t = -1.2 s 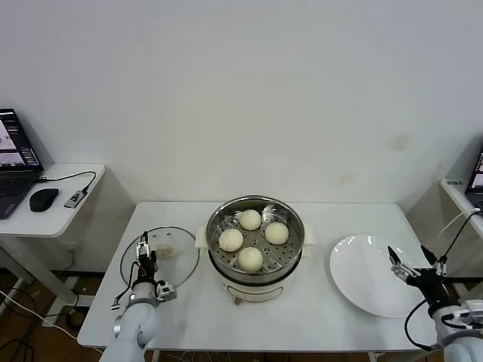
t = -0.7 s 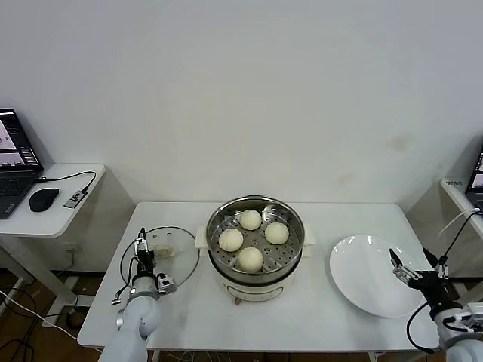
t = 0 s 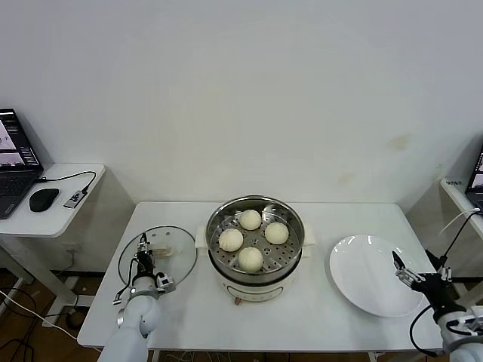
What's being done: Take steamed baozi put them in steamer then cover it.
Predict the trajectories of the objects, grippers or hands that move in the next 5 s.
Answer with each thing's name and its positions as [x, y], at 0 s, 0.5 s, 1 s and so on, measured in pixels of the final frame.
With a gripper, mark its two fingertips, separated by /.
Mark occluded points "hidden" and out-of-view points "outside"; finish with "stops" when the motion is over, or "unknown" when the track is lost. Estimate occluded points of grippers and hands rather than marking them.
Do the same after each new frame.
glass lid with cream handle: [158, 258] [156, 259] [147, 258] [133, 252] [147, 241] [180, 228] [215, 221] [248, 225] [251, 228] [253, 231] [255, 234]
robot's left gripper: [147, 232]/[151, 241] [149, 238]/[150, 240] [138, 236]/[139, 238] [117, 229]/[118, 230] [127, 214]/[128, 216] [167, 200]/[168, 202] [208, 192]/[209, 194] [240, 195]/[241, 197] [248, 199]/[248, 201] [252, 203]/[253, 205] [250, 204]/[251, 206]
robot's right gripper: [426, 252]/[395, 252] [427, 253]/[395, 253] [427, 248]/[395, 248] [425, 243]/[394, 243] [430, 244]/[397, 243] [433, 247]/[399, 246] [440, 251]/[406, 249] [445, 253]/[411, 249] stops

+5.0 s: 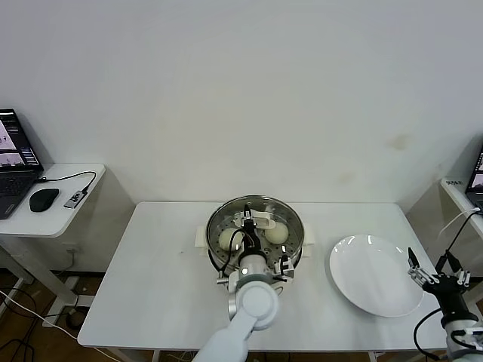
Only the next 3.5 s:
robot's left gripper: [250, 204]/[251, 206] [249, 207]/[250, 209] [252, 206]/[254, 214] [250, 202]/[256, 224] [230, 204]/[243, 228] [163, 224]/[192, 240] [148, 255]/[181, 264] [141, 264]/[174, 271]
robot's right gripper: [446, 252]/[411, 249] [445, 253]/[410, 250] [444, 253]/[409, 250] [444, 253]/[409, 249] [436, 254]/[402, 251] [405, 266]/[374, 264] [396, 272]/[365, 271] [394, 273]/[363, 272]

